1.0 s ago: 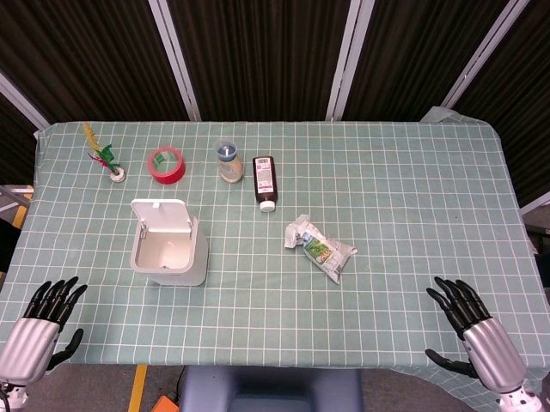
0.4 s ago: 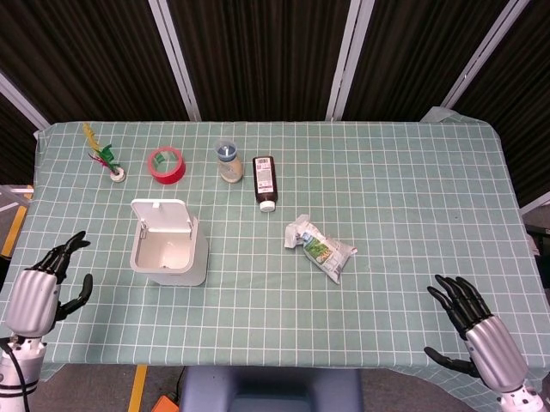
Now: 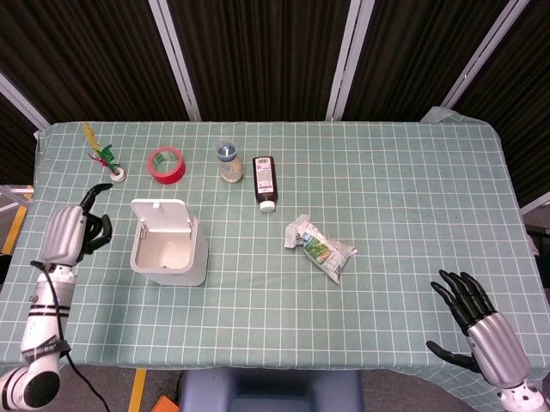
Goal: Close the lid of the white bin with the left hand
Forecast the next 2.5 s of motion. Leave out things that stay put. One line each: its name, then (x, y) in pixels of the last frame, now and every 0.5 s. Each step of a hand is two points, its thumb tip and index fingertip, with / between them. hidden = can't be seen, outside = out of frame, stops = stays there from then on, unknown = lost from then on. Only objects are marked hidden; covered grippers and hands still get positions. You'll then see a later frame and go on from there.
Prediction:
white bin lid: (162, 215) (162, 215) (164, 218) (164, 238) (166, 243) (166, 243)
left hand: (106, 215)/(112, 185) (149, 203)/(164, 185) (147, 220)/(164, 205) (144, 254)/(163, 241) (146, 266)/(163, 251) (133, 279)/(150, 249)

